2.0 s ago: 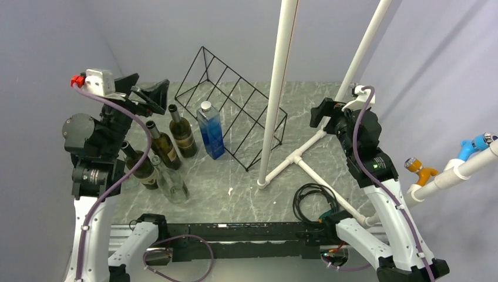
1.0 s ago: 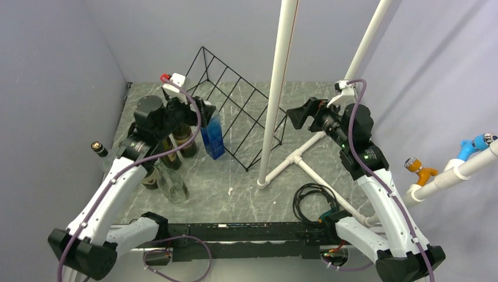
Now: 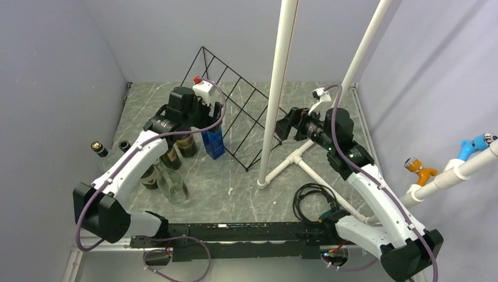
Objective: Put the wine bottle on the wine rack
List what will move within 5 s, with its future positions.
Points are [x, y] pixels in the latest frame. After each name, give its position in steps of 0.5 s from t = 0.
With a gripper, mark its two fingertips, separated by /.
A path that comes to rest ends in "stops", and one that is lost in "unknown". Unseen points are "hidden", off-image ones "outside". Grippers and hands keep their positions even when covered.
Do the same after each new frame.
blue square glass bottle: [211, 131] [211, 132] [209, 139] [210, 139] [227, 137] [240, 138] [245, 139] [247, 139] [249, 139] [252, 138] [255, 137]
robot's left gripper: [203, 114]/[221, 122] [205, 115]/[221, 122] [201, 121]/[217, 126] [201, 120]/[216, 125] [222, 115]/[237, 123] [237, 120]/[252, 128] [244, 119]/[259, 127] [244, 120]/[259, 127] [249, 116]/[263, 123] [255, 114]/[268, 121] [255, 116]/[275, 125]
robot's right gripper: [271, 124]/[289, 122] [261, 128]/[280, 124] [252, 130]/[270, 123] [258, 124]/[278, 119] [299, 115]/[323, 119] [310, 125]/[336, 130] [311, 129]/[337, 133] [309, 130]/[335, 134] stops

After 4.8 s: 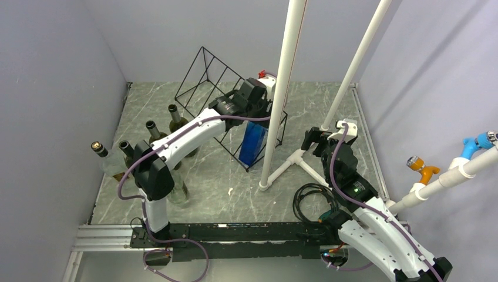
clear glass wine bottle: [171, 181] [171, 181] [171, 181] [171, 181] [171, 181] [171, 181] [171, 181] [173, 180] [178, 178] [188, 172] [203, 154]
robot's left gripper: [255, 112]/[271, 121] [256, 117]/[276, 127] [239, 120]/[259, 130] [192, 114]/[217, 124] [153, 139]/[180, 146] [150, 164]/[176, 169] [156, 166]/[173, 169] [163, 164]/[171, 165] [169, 162]/[177, 163] [179, 158]/[186, 160] [198, 139]/[206, 141]
robot's right gripper: [307, 131]/[332, 135] [307, 131]/[332, 135] [305, 132]/[330, 136] [303, 134]/[327, 137] [302, 136]/[327, 138] [302, 137]/[326, 140] [300, 140]/[324, 142] stops

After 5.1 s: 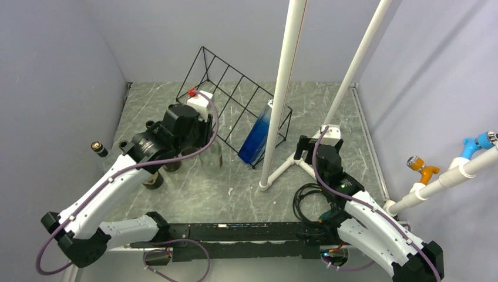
clear glass wine bottle: [209, 147] [224, 133] [233, 126] [237, 125] [238, 124] [240, 124] [246, 122] stops
robot's left gripper: [204, 130]/[212, 132] [224, 112]/[231, 115] [234, 106]/[241, 109] [239, 101]/[245, 103] [243, 97]/[250, 99] [246, 94]/[252, 96] [244, 93]/[259, 98] [235, 97]/[252, 101] [203, 117]/[222, 122] [147, 140]/[174, 144] [123, 156]/[153, 154]

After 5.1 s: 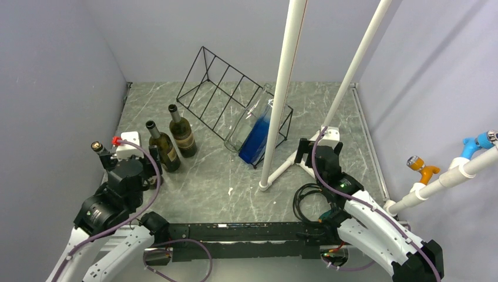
dark green wine bottle, white label: [140, 167] [140, 167] [140, 167] [139, 168] [145, 170] [152, 174] [180, 167] [196, 149] [207, 126] [212, 112] [218, 111]
robot's left gripper: [123, 157]/[153, 154] [118, 158]/[146, 149] [127, 154]/[141, 149] [131, 153]/[139, 150] [132, 160]/[140, 159] [138, 158]/[147, 157] [171, 148]/[178, 149] [187, 127]/[193, 128] [203, 103]/[210, 106] [210, 91]/[217, 93] [218, 91]/[224, 92]

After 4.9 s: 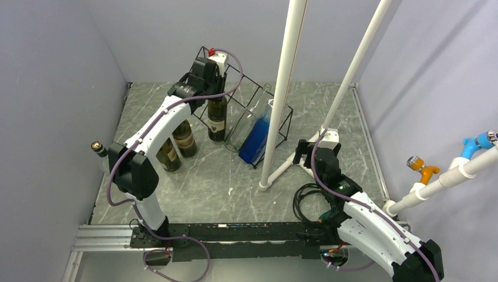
dark green wine bottle, white label: [217, 111] [222, 110] [224, 110] [227, 109] [228, 110] [230, 110] stops
robot's left gripper: [216, 91]/[223, 93] [221, 89]/[227, 90] [226, 87]/[232, 89] [231, 86]/[237, 88] [235, 86]/[240, 88] [236, 87]/[244, 89] [235, 92]/[247, 95] [220, 87]/[237, 92] [167, 99]/[192, 102] [165, 113]/[187, 111] [171, 115]/[185, 112]

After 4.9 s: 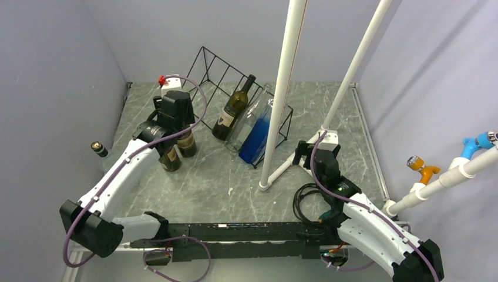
dark green wine bottle, brown label: [182, 133] [182, 133] [182, 133] [186, 128] [189, 123] [199, 112] [203, 104] [205, 102] [207, 101] [215, 99] [213, 101]
robot's left gripper: [170, 114]/[186, 111] [168, 115]/[179, 112] [172, 115]/[179, 113] [175, 112]/[182, 111] [187, 102]/[194, 103] [205, 93]/[210, 97] [210, 87]/[214, 92] [215, 81]/[219, 86] [215, 81]/[220, 85] [220, 79]/[225, 83] [219, 79]/[223, 83]
robot's right gripper: [297, 149]/[320, 151] [296, 149]/[319, 151] [296, 149]/[319, 151] [296, 149]/[319, 151] [296, 149]/[319, 151] [295, 151]/[318, 152] [292, 139]/[316, 139] [295, 143]/[319, 143] stops

